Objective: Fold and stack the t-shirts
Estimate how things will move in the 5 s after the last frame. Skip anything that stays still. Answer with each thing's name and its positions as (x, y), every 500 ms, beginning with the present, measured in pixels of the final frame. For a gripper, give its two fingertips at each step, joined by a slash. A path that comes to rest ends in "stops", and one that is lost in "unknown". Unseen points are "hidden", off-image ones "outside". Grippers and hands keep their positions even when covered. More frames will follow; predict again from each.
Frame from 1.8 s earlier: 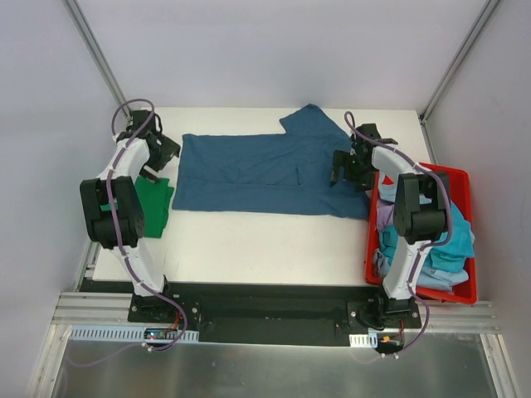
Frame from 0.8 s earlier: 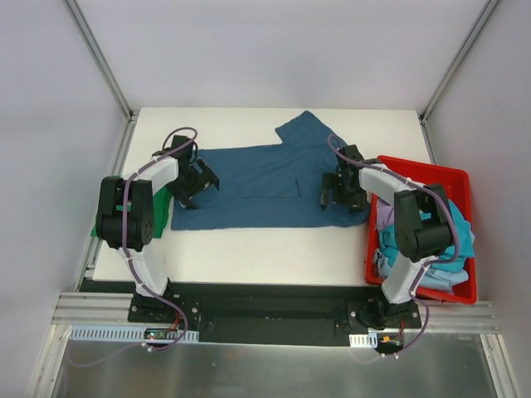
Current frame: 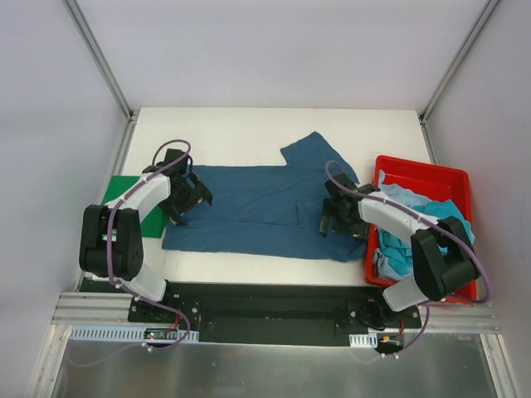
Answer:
robot's left gripper: (187, 221)/(210, 204) (180, 151)/(203, 134) (177, 158)/(199, 143) (179, 159)/(201, 144) (182, 159)/(199, 146) (184, 167)/(195, 159) (189, 164)/(191, 162) (189, 163)/(190, 163) (186, 165)/(186, 164) (182, 166)/(183, 165) (182, 172)/(183, 171)
robot's right gripper: (327, 235)/(355, 239) (309, 156)/(336, 159) (305, 165)/(328, 169) (316, 180)/(340, 185) (318, 142)/(342, 148) (325, 133)/(347, 140) (320, 131)/(341, 139) (330, 143)/(336, 145) (331, 132)/(331, 132) (326, 123)/(326, 123) (328, 141)/(328, 141)

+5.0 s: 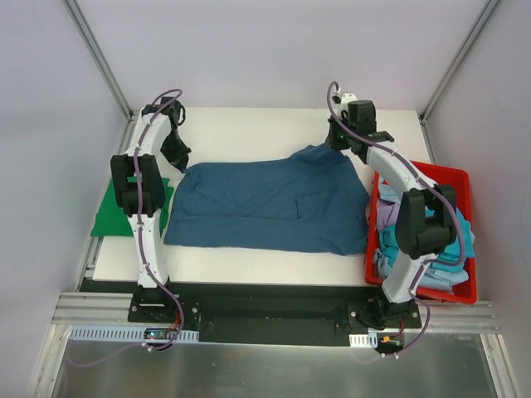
dark blue t-shirt: (273, 205) (269, 214) (269, 217) (269, 219) (269, 219) (269, 219) (269, 221) (269, 221) (269, 221) (269, 221) (269, 217)
robot's left gripper: (182, 171)/(183, 171) (172, 181)/(173, 181) (172, 191)/(173, 190) (169, 198)/(171, 197) (168, 179)/(196, 167) (200, 200)/(227, 192) (202, 206)/(228, 198) (202, 206)/(228, 199) (202, 206)/(228, 199) (202, 206)/(228, 198) (211, 205)/(238, 197)
robot's right gripper: (328, 141)/(328, 141) (337, 165)/(337, 165) (343, 182)/(343, 182) (342, 204)/(342, 204) (326, 214)/(350, 209) (307, 207)/(329, 208) (305, 218)/(326, 220) (292, 244)/(312, 236) (301, 222)/(324, 217) (272, 234)/(291, 229) (299, 219)/(321, 225)

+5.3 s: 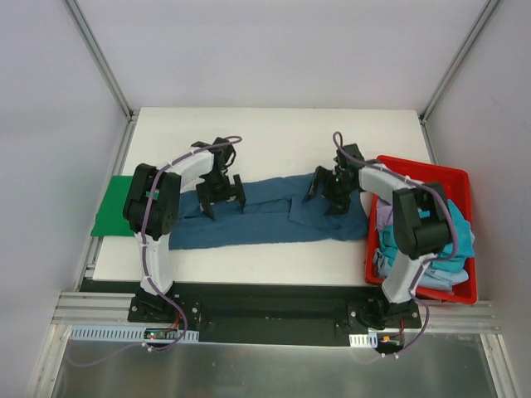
dark blue t-shirt: (270, 212) (270, 193) (269, 188) (268, 189) (271, 187) (279, 184) (281, 183) (282, 183) (284, 189) (286, 194) (288, 178)
robot's left gripper: (216, 219)/(242, 211) (260, 219)/(289, 215) (240, 233)/(269, 231) (227, 254)/(256, 253) (231, 252)/(259, 250) (227, 242)/(253, 236) (234, 256)/(252, 253) (235, 258)/(242, 257) (238, 259)/(239, 259) (242, 270)/(243, 270) (255, 216)/(256, 216)
robot's right gripper: (304, 202)/(326, 213) (285, 135)/(302, 145) (276, 151)/(298, 152) (269, 189)/(291, 190) (279, 179)/(301, 183) (296, 190)/(320, 190) (294, 255)/(318, 254) (294, 262)/(309, 263) (306, 267)/(306, 267) (305, 278)/(305, 278) (311, 229)/(311, 229)

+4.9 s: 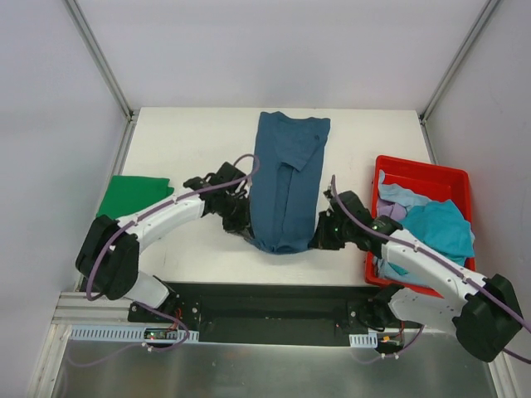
dark blue t-shirt: (288, 181) (288, 169) (286, 165) (286, 163) (286, 163) (286, 163) (286, 163) (286, 163) (286, 163) (281, 180) (274, 206)
robot's left gripper: (253, 236)/(253, 236) (259, 181)/(259, 181) (256, 165)/(257, 165) (255, 167)/(257, 166) (240, 169)/(265, 164) (223, 203)/(249, 196) (228, 204)/(251, 197) (237, 203)/(251, 198) (247, 202)/(248, 202) (240, 218)/(240, 218) (229, 219)/(230, 219)
robot's right gripper: (310, 246)/(310, 246) (309, 192)/(309, 192) (313, 177)/(313, 177) (311, 172)/(311, 172) (303, 166)/(325, 170) (301, 197)/(324, 198) (303, 193)/(325, 200) (302, 202)/(322, 210) (302, 207)/(311, 211) (302, 226)/(302, 226) (299, 248)/(299, 248)

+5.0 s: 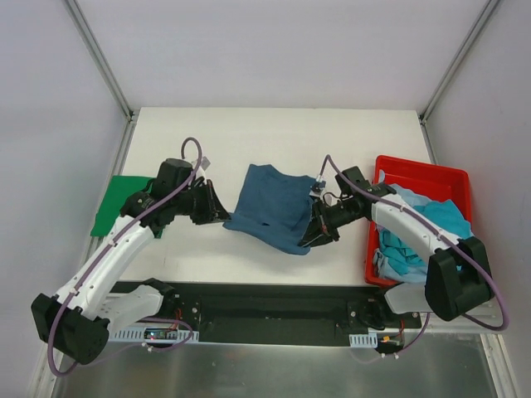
dark blue t-shirt: (274, 208) (275, 204) (274, 204) (275, 202) (275, 199) (275, 198) (279, 197) (280, 200) stops
robot's left gripper: (229, 216)/(230, 216) (240, 179)/(241, 179) (242, 171)/(242, 171) (245, 166)/(247, 166) (235, 158)/(259, 149) (247, 190)/(272, 183) (241, 217)/(266, 211) (253, 211)/(277, 209) (252, 196)/(275, 189) (248, 194)/(272, 187) (228, 190)/(252, 182)
robot's right gripper: (299, 247)/(299, 247) (308, 216)/(308, 216) (308, 204)/(308, 204) (310, 192)/(310, 194) (312, 174)/(325, 191) (282, 173)/(299, 184) (289, 177)/(308, 189) (292, 170)/(311, 179) (292, 218)/(311, 230) (302, 202)/(323, 210) (344, 182)/(368, 189)

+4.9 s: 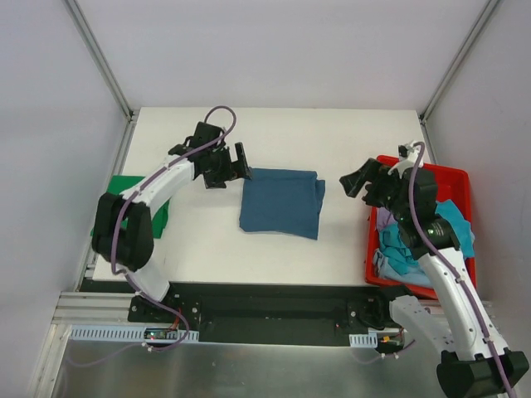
dark blue t-shirt: (280, 202) (280, 202) (284, 203) (258, 206) (216, 206) (179, 197) (157, 186) (144, 181) (143, 180) (145, 180) (144, 188)
robot's left gripper: (227, 185)/(252, 178) (238, 200)/(260, 193) (250, 204)/(265, 200) (249, 199)/(251, 199) (192, 188)/(193, 189) (158, 174)/(159, 175) (141, 163)/(143, 164) (123, 159)/(125, 161) (128, 158)/(130, 158) (130, 162)/(132, 162) (123, 174)/(125, 175)
robot's right gripper: (342, 178)/(366, 185) (348, 192)/(373, 198) (351, 198)/(378, 205) (355, 199)/(384, 204) (358, 199)/(387, 204) (365, 199)/(394, 206) (366, 203)/(395, 210) stops

